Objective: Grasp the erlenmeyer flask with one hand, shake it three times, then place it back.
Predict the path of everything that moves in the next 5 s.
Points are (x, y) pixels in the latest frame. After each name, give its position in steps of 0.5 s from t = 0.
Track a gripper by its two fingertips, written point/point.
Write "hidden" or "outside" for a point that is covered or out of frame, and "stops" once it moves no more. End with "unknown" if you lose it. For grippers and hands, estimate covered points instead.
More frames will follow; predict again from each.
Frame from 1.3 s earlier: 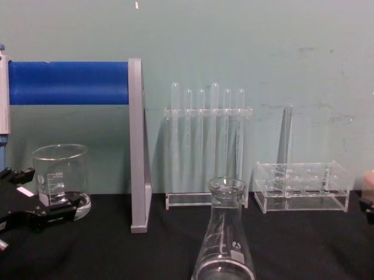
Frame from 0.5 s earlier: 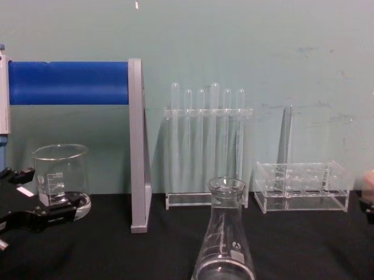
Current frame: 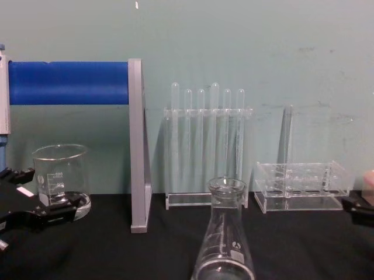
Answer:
glass erlenmeyer flask: (224, 247) (224, 247) (224, 247) (224, 247) (224, 247) (224, 247) (224, 247) (225, 247) (226, 246) (231, 234) (238, 206)
robot's right gripper: (346, 200)/outside (302, 210)/(338, 186) (262, 228)/(296, 199) (238, 225)/(270, 196) (213, 225)/(245, 195) (203, 216)/(236, 189) (198, 210)/(231, 185) (199, 209)/(230, 186) (207, 203)/(223, 191) (209, 195)/(225, 183) (220, 155)/(236, 146)

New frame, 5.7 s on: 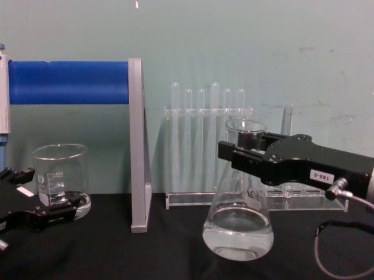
glass erlenmeyer flask: (240, 193) (237, 197) (212, 211) (187, 224) (179, 227) (238, 188) (272, 173) (251, 185) (231, 198) (182, 226) (172, 232)
robot's right gripper: (223, 145)/(239, 136) (219, 148)/(235, 139) (167, 166)/(185, 154) (134, 188)/(153, 174) (152, 176)/(171, 164) (226, 138)/(244, 131) (269, 126)/(287, 122) (265, 130)/(284, 126) (212, 150)/(230, 142) (153, 179)/(172, 166) (135, 188)/(155, 173)

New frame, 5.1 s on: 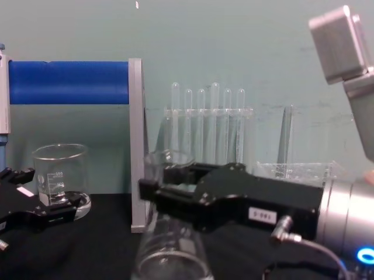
glass erlenmeyer flask: (172, 232) (235, 195) (262, 180) (266, 180) (247, 189) (201, 212) (192, 218) (222, 203) (252, 189) (279, 178) (304, 171)
robot's right gripper: (144, 182)/(164, 169) (218, 145)/(235, 138) (272, 130)/(289, 124) (279, 127)/(296, 122) (231, 139)/(249, 132) (177, 161)/(195, 150) (150, 176)/(169, 163) (171, 163)/(190, 152) (223, 146)/(240, 137) (269, 133)/(286, 126) (290, 129)/(307, 124)

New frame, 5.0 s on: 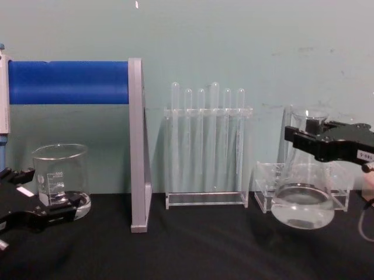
glass erlenmeyer flask: (304, 171) (282, 180) (259, 189) (241, 198) (241, 211) (239, 228) (236, 237) (237, 241) (237, 244) stops
robot's right gripper: (290, 129)/(307, 124) (257, 137)/(274, 130) (225, 146)/(242, 137) (222, 147)/(239, 139) (221, 161)/(238, 152) (218, 183)/(234, 173) (215, 190)/(232, 181) (216, 194)/(233, 185) (217, 198)/(234, 188) (217, 199)/(234, 190) (213, 203)/(237, 190)

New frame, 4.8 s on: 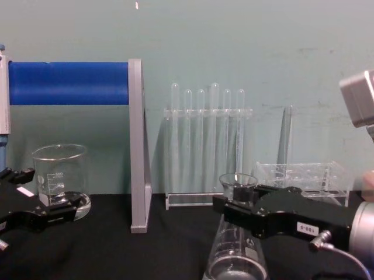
robot's right gripper: (217, 199)/(234, 190) (209, 206)/(242, 187) (209, 208)/(245, 187) (236, 223)/(268, 198) (281, 221)/(310, 195) (314, 169)/(354, 153) (318, 187)/(362, 163) stops

